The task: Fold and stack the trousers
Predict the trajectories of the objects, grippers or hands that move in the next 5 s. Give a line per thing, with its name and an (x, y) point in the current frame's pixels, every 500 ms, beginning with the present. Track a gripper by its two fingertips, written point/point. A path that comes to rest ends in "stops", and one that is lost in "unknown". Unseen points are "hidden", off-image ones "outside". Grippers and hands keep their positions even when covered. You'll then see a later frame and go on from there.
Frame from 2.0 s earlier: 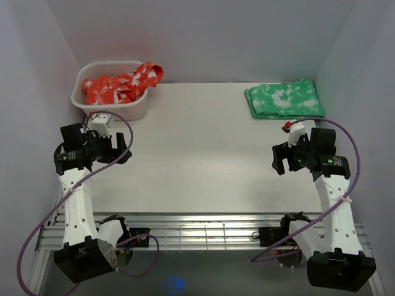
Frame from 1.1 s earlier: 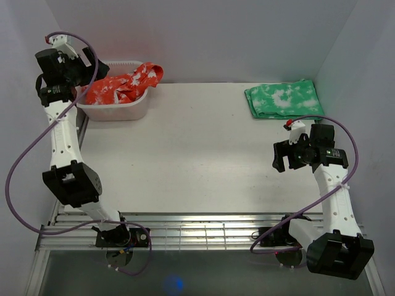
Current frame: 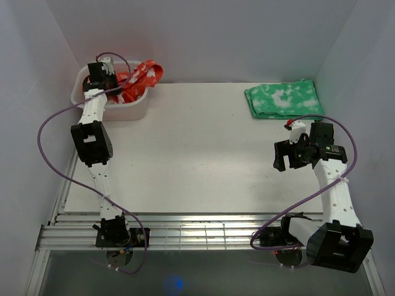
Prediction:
red tie-dye trousers: (128, 84) (119, 62) (139, 93) (161, 127) (187, 163) (203, 177) (203, 178) (203, 178) (204, 177) (211, 169) (220, 163)
robot's left gripper: (119, 90)/(119, 90) (99, 27)/(100, 27) outside (148, 91)/(149, 91) (181, 123)/(181, 123) (183, 128)/(187, 130) (172, 133)/(183, 139) (187, 127)/(192, 136) (194, 138)/(194, 138) (193, 142)/(193, 142) (233, 209)/(233, 209)
robot's right gripper: (274, 165)/(292, 160) (275, 164)/(294, 159) (275, 163)/(294, 157) (269, 163)/(285, 155) (264, 160)/(277, 153) (243, 161)/(253, 151) (230, 164)/(240, 154) (218, 156)/(226, 144) (222, 142)/(222, 141) (224, 115)/(224, 115) (243, 91)/(243, 91)

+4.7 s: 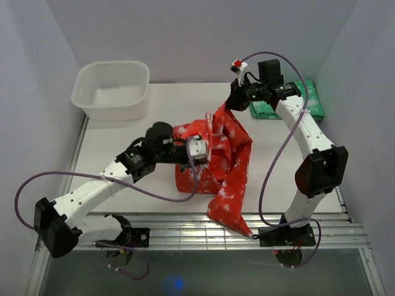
red tie-dye trousers: (219, 162) (221, 164) (224, 166) (225, 166) (225, 165) (224, 166) (217, 162) (216, 154) (220, 146) (211, 151) (194, 154)
robot's left gripper: (210, 163)/(210, 163) (241, 197)/(239, 207) (171, 116)/(184, 128) (171, 148)/(179, 156) (182, 145)/(188, 157) (179, 150)/(179, 150) (167, 148)/(167, 148) (134, 143)/(134, 143) (112, 130)/(112, 130) (107, 132)/(107, 132) (115, 130)/(115, 130)
robot's right gripper: (223, 106)/(224, 106) (237, 89)/(237, 89) (231, 99)/(243, 88) (247, 155)/(250, 135) (231, 201)/(226, 181) (222, 199)/(216, 180) (226, 201)/(226, 201) (273, 158)/(273, 158) (340, 119)/(340, 119) (377, 129)/(377, 129) (301, 126)/(301, 126)

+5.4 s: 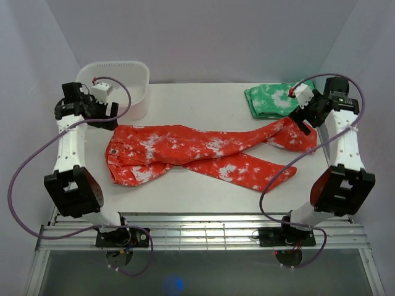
red tie-dye trousers: (202, 152) (202, 152) (202, 152) (199, 154) (192, 162) (190, 166) (191, 169) (194, 172) (196, 172) (196, 170) (194, 169)
robot's left gripper: (98, 119)/(117, 125) (117, 177)/(126, 190) (117, 179)/(122, 192) (109, 168)/(109, 168) (81, 168)/(81, 168) (74, 160)/(82, 169) (84, 147)/(93, 158) (116, 142)/(123, 147) (117, 151)/(122, 152) (106, 147)/(112, 146) (97, 148)/(108, 151)
robot's right gripper: (300, 128)/(315, 114) (268, 195)/(272, 176) (264, 197)/(266, 181) (283, 161)/(283, 161) (309, 174)/(309, 174) (310, 183)/(314, 174) (318, 154)/(328, 135) (296, 159)/(303, 148) (298, 178)/(305, 171) (297, 152)/(304, 143) (302, 163)/(309, 152)

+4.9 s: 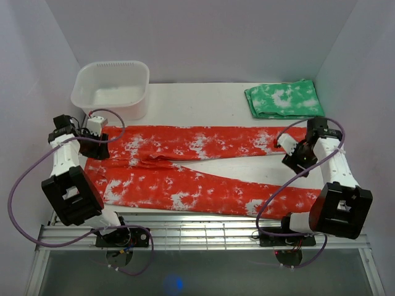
red tie-dye trousers: (193, 169) (196, 167) (199, 159) (199, 159) (202, 161) (204, 161) (203, 168) (202, 168) (202, 169) (204, 172) (204, 172)
robot's left gripper: (100, 153)/(110, 156) (114, 174)/(121, 175) (117, 168)/(123, 166) (114, 164)/(122, 165) (108, 170)/(116, 173) (118, 138)/(126, 139) (119, 156)/(122, 157) (103, 128)/(112, 134) (110, 137)/(117, 144) (110, 139)/(115, 145) (113, 143)/(115, 145)
robot's right gripper: (299, 176)/(304, 166) (301, 190)/(301, 190) (301, 152)/(302, 150) (297, 183)/(302, 177) (307, 183)/(318, 172) (285, 139)/(291, 135) (294, 165)/(295, 164) (300, 139)/(304, 133) (289, 148)/(291, 145) (293, 170)/(295, 163) (299, 136)/(305, 124)

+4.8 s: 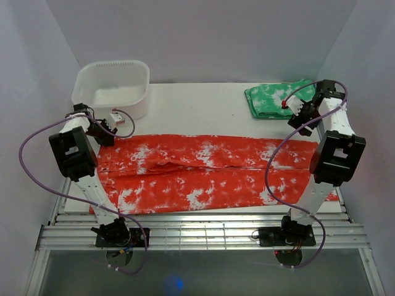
red tie-dye trousers: (204, 172) (204, 172) (201, 156) (207, 165) (202, 174) (199, 175) (197, 175) (195, 175) (194, 176) stops
robot's left gripper: (113, 142)/(115, 145) (113, 143)/(115, 145) (113, 139)/(114, 141) (104, 111)/(106, 112) (98, 136)/(100, 138) (104, 165)/(106, 167) (98, 156)/(100, 157) (70, 145)/(80, 152) (110, 157)/(117, 162) (109, 171)/(114, 171) (107, 173)/(112, 173)
robot's right gripper: (301, 135)/(307, 122) (294, 148)/(298, 138) (297, 139)/(297, 139) (309, 103)/(309, 103) (324, 118)/(324, 118) (316, 173)/(316, 173) (310, 189)/(314, 181) (328, 184)/(338, 164) (312, 190)/(320, 173) (314, 184)/(328, 176) (302, 197)/(307, 197)

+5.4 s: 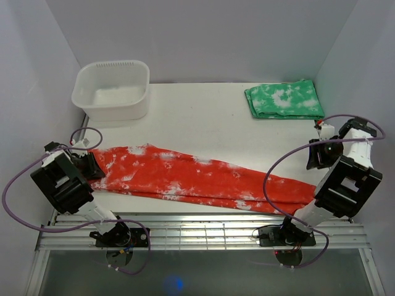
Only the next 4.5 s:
red tie-dye trousers: (191, 179) (191, 176) (190, 170) (190, 166) (190, 166) (191, 165) (192, 165) (195, 167) stops
robot's left gripper: (99, 178)/(104, 175) (99, 178)/(104, 176) (99, 177)/(105, 174) (100, 176)/(106, 173) (101, 176)/(106, 173) (101, 176)/(103, 175) (90, 174)/(90, 174) (84, 168)/(92, 174) (85, 174)/(88, 182) (90, 182)/(90, 183)
robot's right gripper: (307, 168)/(316, 168) (303, 197)/(309, 197) (303, 173)/(304, 173) (309, 166)/(322, 167) (304, 170)/(310, 172) (315, 150)/(315, 150) (310, 186)/(311, 186) (318, 181)/(318, 181) (319, 171)/(320, 171) (320, 170)/(320, 170)

